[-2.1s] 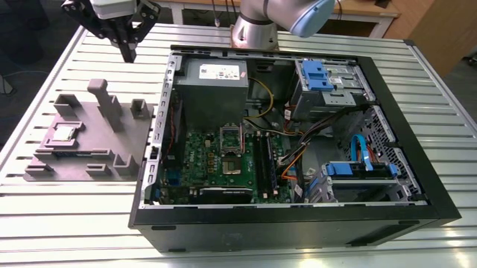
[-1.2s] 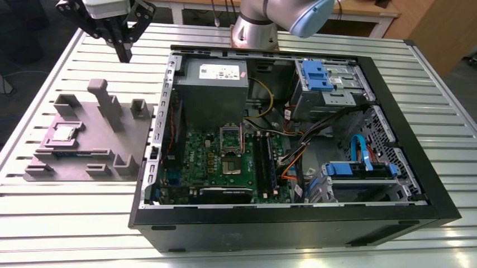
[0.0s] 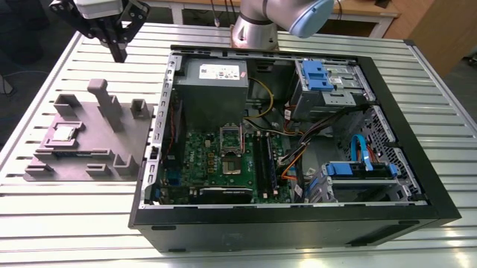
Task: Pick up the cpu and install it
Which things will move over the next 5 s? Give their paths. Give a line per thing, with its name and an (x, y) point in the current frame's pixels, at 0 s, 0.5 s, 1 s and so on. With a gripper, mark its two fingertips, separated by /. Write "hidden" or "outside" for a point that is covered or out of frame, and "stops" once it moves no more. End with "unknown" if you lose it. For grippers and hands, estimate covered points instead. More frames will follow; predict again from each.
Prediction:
gripper: (123, 63)/(123, 63) (121, 63)/(121, 63) (119, 63)/(119, 63) (118, 63)/(118, 63) (116, 63)/(116, 63) (115, 63)/(115, 63) (113, 63)/(113, 63) (112, 63)/(111, 63) (110, 63)/(110, 63) stops

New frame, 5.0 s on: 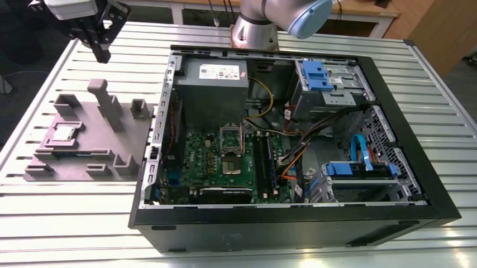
gripper: (107, 64)/(107, 64) (105, 64)/(105, 64) (103, 64)/(103, 64) (101, 64)/(101, 64) (99, 64)/(99, 64) (98, 64)/(98, 64) (96, 64)/(96, 64) (94, 64)/(94, 64) stops

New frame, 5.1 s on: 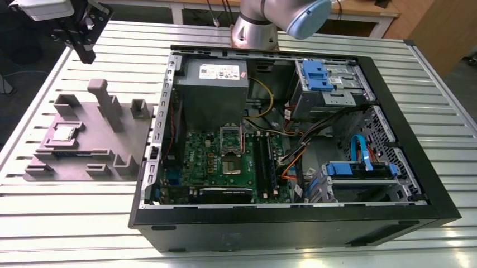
gripper: (91, 64)/(91, 64) (90, 64)/(90, 64) (90, 64)/(90, 64) (89, 64)/(89, 64) (87, 64)/(87, 64) (84, 64)/(84, 64) (83, 64)/(83, 64) stops

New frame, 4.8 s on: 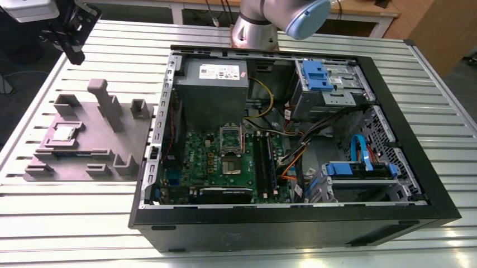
gripper: (80, 65)/(80, 65) (80, 66)/(80, 66) (79, 66)/(78, 66) (78, 66)/(78, 66) (77, 66)/(76, 66) (76, 66)/(76, 66) (75, 66)/(75, 66) (74, 66)/(74, 66) stops

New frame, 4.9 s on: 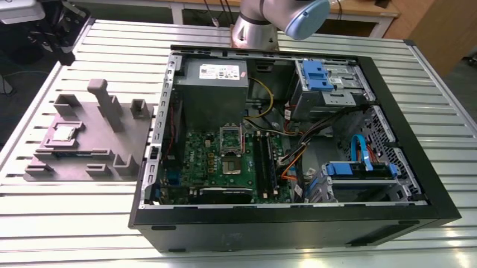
gripper: (70, 66)/(70, 66) (70, 66)/(70, 66) (69, 66)/(69, 66) (67, 66)/(67, 66) (64, 66)/(63, 66) (60, 66)/(60, 66) (56, 66)/(56, 66) (50, 66)/(50, 66) stops

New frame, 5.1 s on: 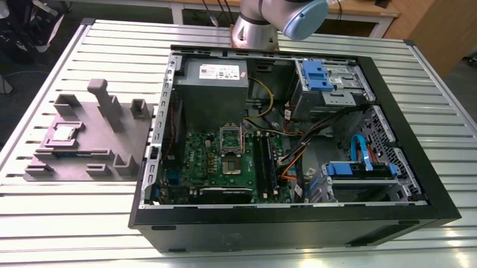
gripper: (48, 66)/(48, 66) (44, 66)/(44, 66) (39, 66)/(39, 66) (34, 66)/(34, 66) (30, 66)/(30, 66) (25, 66)/(25, 66) (19, 66)/(19, 66) (13, 66)/(13, 66) stops

